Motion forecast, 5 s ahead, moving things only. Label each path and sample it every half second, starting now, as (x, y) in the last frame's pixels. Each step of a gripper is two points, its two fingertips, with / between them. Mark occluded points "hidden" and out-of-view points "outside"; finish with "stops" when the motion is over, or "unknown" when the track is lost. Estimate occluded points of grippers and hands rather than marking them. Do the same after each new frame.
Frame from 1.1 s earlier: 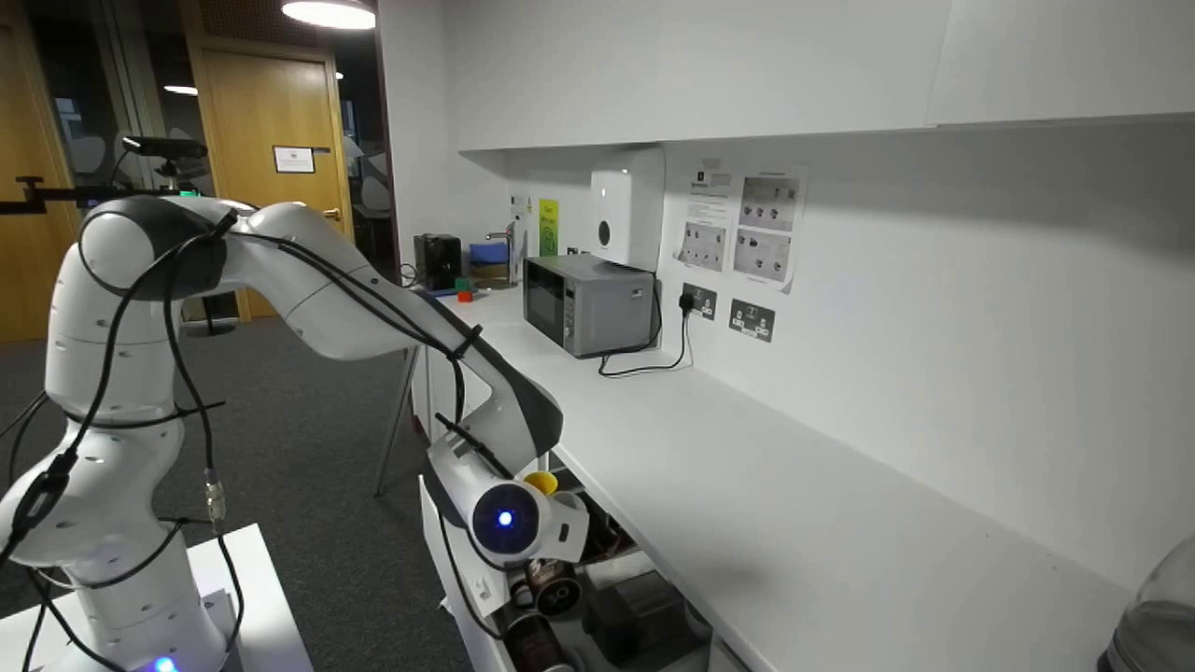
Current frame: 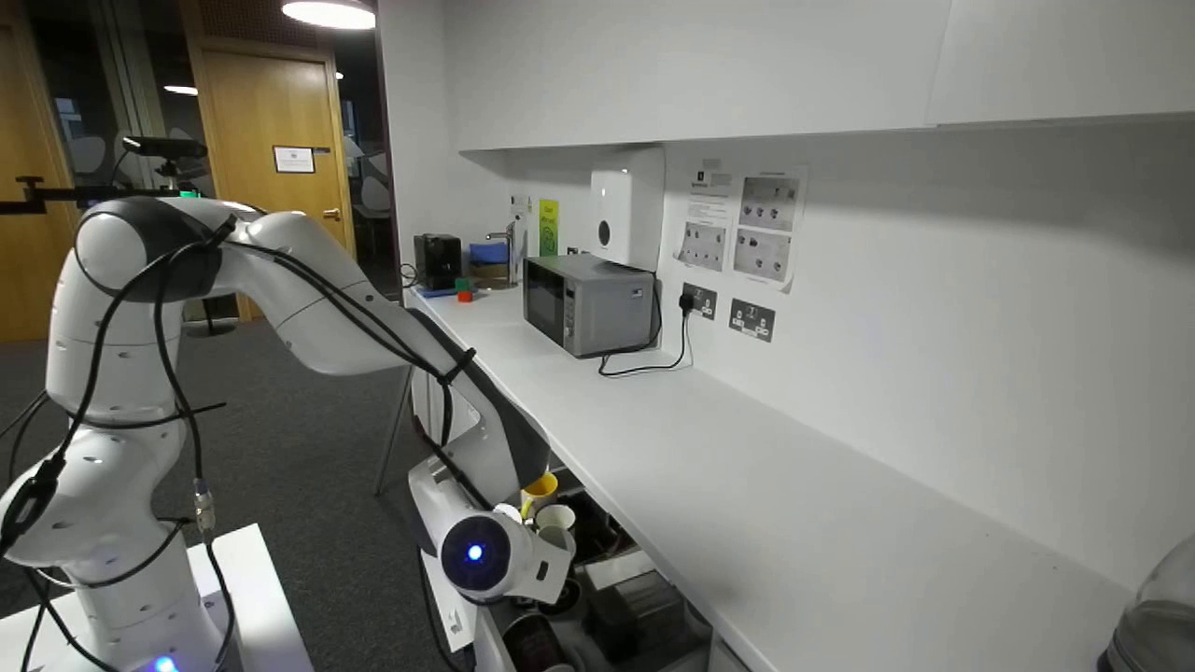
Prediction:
white mug: (543, 547) (546, 560) (548, 567) (550, 567) (556, 566) (561, 563) (565, 563) (566, 572) (566, 582) (566, 592) (566, 609)
gripper: (521, 563)/(518, 557) (520, 581)/(518, 575) (523, 585)/(521, 579) (524, 585)/(522, 579) (530, 585)/(528, 579) (536, 581)/(533, 575) (540, 581)/(538, 575) (539, 587)/(537, 581) (539, 591)/(537, 585) (542, 594)/(536, 578) (551, 607)/(533, 562)

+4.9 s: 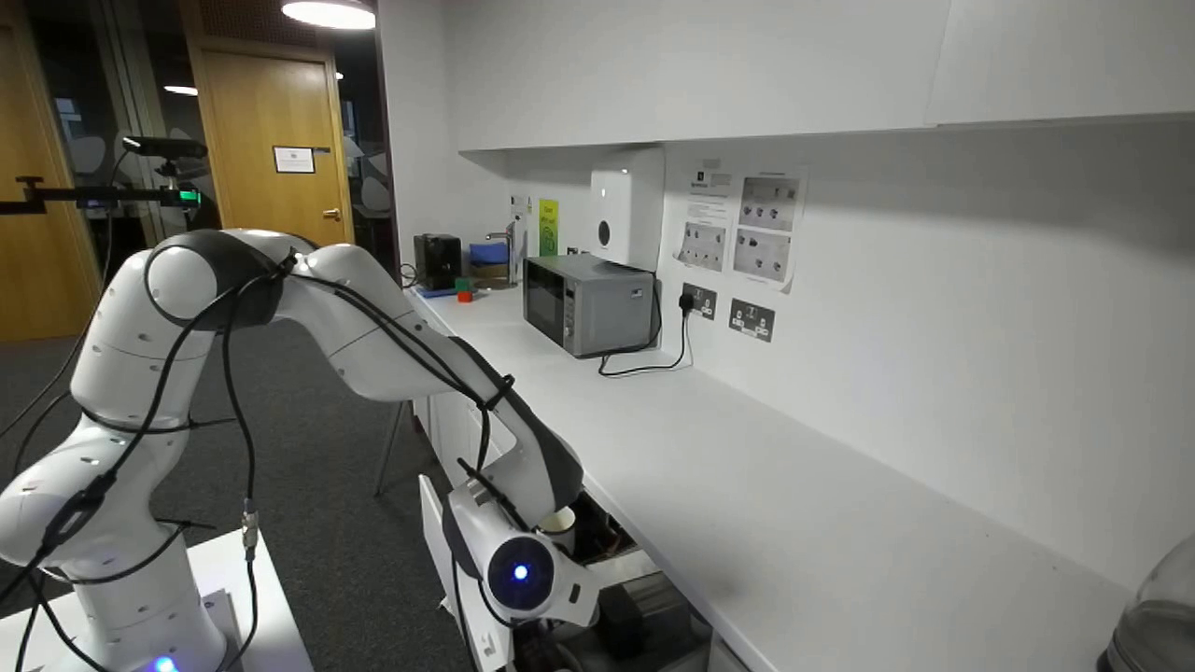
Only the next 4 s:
gripper: (549, 603)/(534, 566) (556, 609)/(535, 557) (560, 607)/(539, 556) (581, 625)/(558, 569) (631, 656)/(605, 590) (647, 628)/(619, 568) (606, 590)/(577, 541) (557, 569)/(526, 529) (545, 547)/(514, 512)

